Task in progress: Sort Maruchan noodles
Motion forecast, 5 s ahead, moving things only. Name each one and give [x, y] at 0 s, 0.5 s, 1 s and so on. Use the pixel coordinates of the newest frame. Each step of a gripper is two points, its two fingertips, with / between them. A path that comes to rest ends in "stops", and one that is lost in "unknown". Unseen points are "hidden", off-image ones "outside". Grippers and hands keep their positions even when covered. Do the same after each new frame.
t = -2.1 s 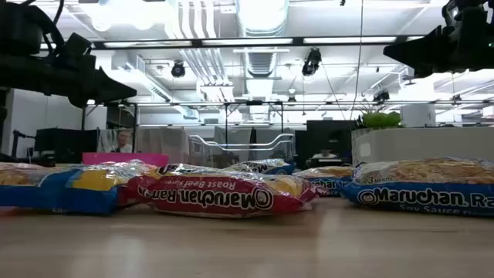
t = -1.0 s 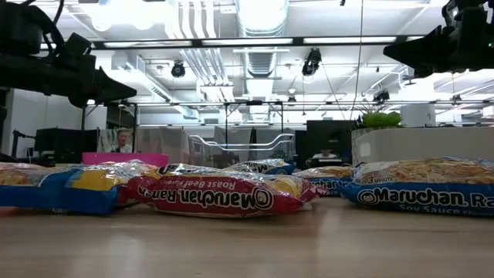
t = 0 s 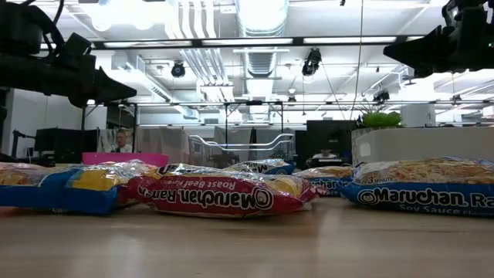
robot's left gripper: [134, 95]/[135, 94] [134, 70]/[135, 66] [135, 15]/[133, 10] [187, 23]/[185, 18] [200, 101]/[199, 98] [208, 134]/[207, 131] [202, 133]/[200, 130] [182, 133]/[180, 131] [193, 94]/[189, 90] [159, 102]/[153, 97] [173, 156]/[167, 151]
robot's right gripper: [379, 65]/[379, 65] [383, 48]/[383, 48] [372, 51]/[372, 51] [361, 90]/[361, 90] [328, 61]/[328, 61] [295, 59]/[295, 59] [299, 91]/[299, 91] [306, 87]/[307, 87] [316, 28]/[324, 57] [327, 47]/[334, 84] [292, 119]/[303, 141]

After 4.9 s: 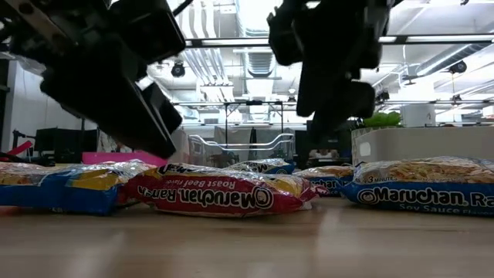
red roast beef ramen packet: [221, 192] [221, 192] [221, 192] [221, 192] [226, 180] [228, 178] [228, 179] [227, 179] [226, 179] [224, 178] [224, 174]
robot's left gripper: [168, 152]/[162, 147] [178, 158]/[172, 153] [183, 158]/[179, 155] [175, 164]/[172, 164] [173, 195]/[170, 196] [171, 205]/[168, 206] [169, 207]/[167, 208] [171, 206]/[168, 207] [173, 204]/[170, 205] stops
robot's right gripper: [301, 117]/[311, 140] [287, 118]/[302, 142] [323, 100]/[345, 133] [358, 109]/[392, 141] [321, 127]/[357, 157] [305, 131]/[340, 158] [289, 155]/[325, 181] [250, 147]/[282, 172] [233, 148]/[262, 169] [226, 162]/[250, 178] [224, 168]/[235, 177]

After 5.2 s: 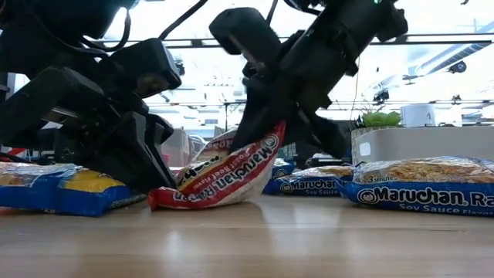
red roast beef ramen packet: [224, 171] [264, 103] [319, 34] [386, 34] [457, 71] [455, 100] [460, 114] [464, 124] [469, 130] [473, 130] [474, 130]
robot's left gripper: [171, 198]/[168, 199] [173, 127]/[169, 126] [197, 32]/[194, 30] outside [214, 3]/[212, 2] [213, 6]/[211, 5] [210, 12]/[208, 11] stops
robot's right gripper: [234, 158]/[235, 159] [271, 82]/[271, 82] [324, 6]/[324, 7] [403, 17]/[403, 17] [457, 59]/[458, 59] [451, 86]/[451, 86] [459, 107]/[459, 107] [463, 128]/[464, 126] [463, 120]/[467, 115] [438, 106]/[443, 103] [440, 127]/[440, 127]

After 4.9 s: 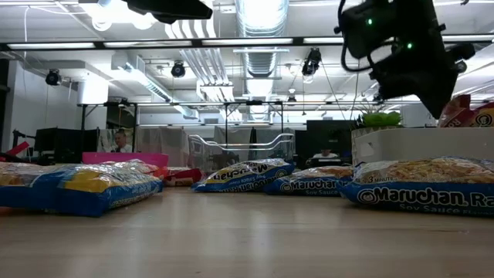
blue soy sauce ramen packet: [244, 177] [244, 177] [244, 177] [244, 177] [244, 177] [244, 177] [244, 177] [244, 177] [244, 176] [244, 174] [239, 161]
robot's left gripper: [210, 15]/[207, 13] [210, 15]/[208, 14] [215, 27]/[213, 25] [220, 70]/[220, 68] [200, 118]/[198, 119] [195, 128]/[192, 130] [229, 140]/[229, 142] [247, 153]/[247, 159] [245, 166]/[246, 175] [245, 176]/[246, 183] [244, 168]/[244, 168]
robot's right gripper: [441, 119]/[442, 119] [418, 129]/[418, 129] [329, 74]/[329, 74] [330, 30]/[330, 30] [338, 29]/[338, 29] [337, 27]/[337, 27] [338, 20]/[338, 20] [338, 12]/[338, 12] stops

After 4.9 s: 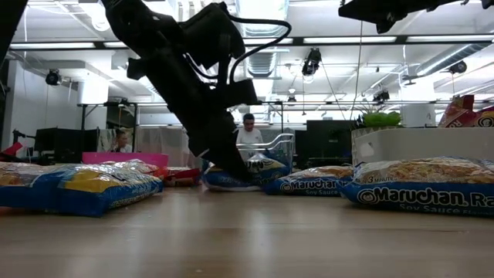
blue soy sauce ramen packet: [245, 172] [217, 117] [170, 107] [153, 130] [154, 135] [157, 141] [157, 143] stops
robot's left gripper: [245, 176]/[245, 177] [228, 91]/[228, 91] [170, 98]/[170, 98] [157, 119]/[157, 119] [158, 124]/[158, 124] [157, 134]/[157, 134] [157, 136]/[157, 136] [153, 140]/[154, 140] [150, 137]/[158, 134] [157, 133]/[165, 130] [151, 137]/[159, 135]

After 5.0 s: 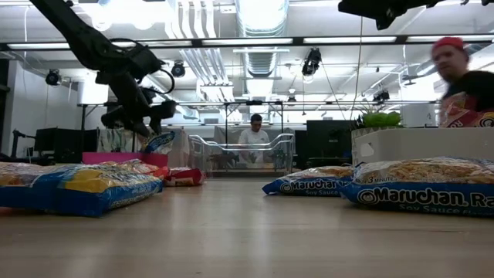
robot's left gripper: [151, 137]/[159, 135] [168, 128]/[173, 126] [157, 144]/[162, 143] [187, 93]/[190, 90] [184, 97]/[182, 94] [179, 136]/[177, 134] [207, 122]/[205, 120] [235, 100]/[234, 98] [211, 101]/[209, 98] [129, 146]/[125, 143] [117, 156]/[116, 156]
robot's right gripper: [338, 8]/[338, 8] [338, 8]/[338, 8] [338, 8]/[338, 8] [337, 14]/[337, 14] [329, 49]/[329, 49] [323, 28]/[323, 28] [330, 32]/[330, 32] [315, 35]/[315, 35] [327, 61]/[327, 61] [343, 58]/[343, 58] [342, 58]/[342, 58]

